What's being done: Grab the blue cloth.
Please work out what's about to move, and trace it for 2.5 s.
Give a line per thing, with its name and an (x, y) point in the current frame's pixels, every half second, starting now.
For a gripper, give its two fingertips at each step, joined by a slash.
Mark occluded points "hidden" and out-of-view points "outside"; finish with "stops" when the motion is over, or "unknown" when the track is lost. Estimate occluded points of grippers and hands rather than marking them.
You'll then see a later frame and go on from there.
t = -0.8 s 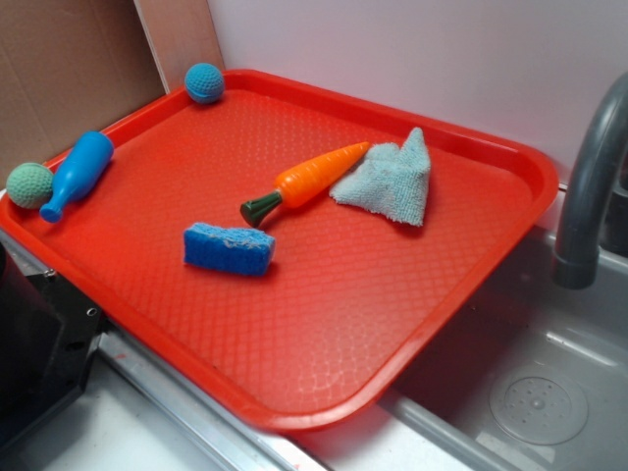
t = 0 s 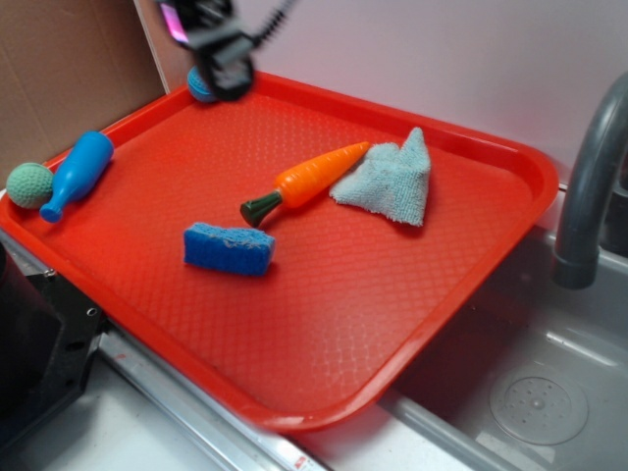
light blue cloth: (389, 181) (389, 181) (392, 183) (327, 143) (212, 71) (120, 14)
orange toy carrot: (306, 182) (306, 182) (306, 182) (274, 186) (221, 193) (180, 198)
robot's right gripper: (199, 48)/(234, 85) (351, 105)/(375, 152) (401, 178)/(421, 218) (390, 192)/(401, 212) (286, 128)/(296, 137) outside

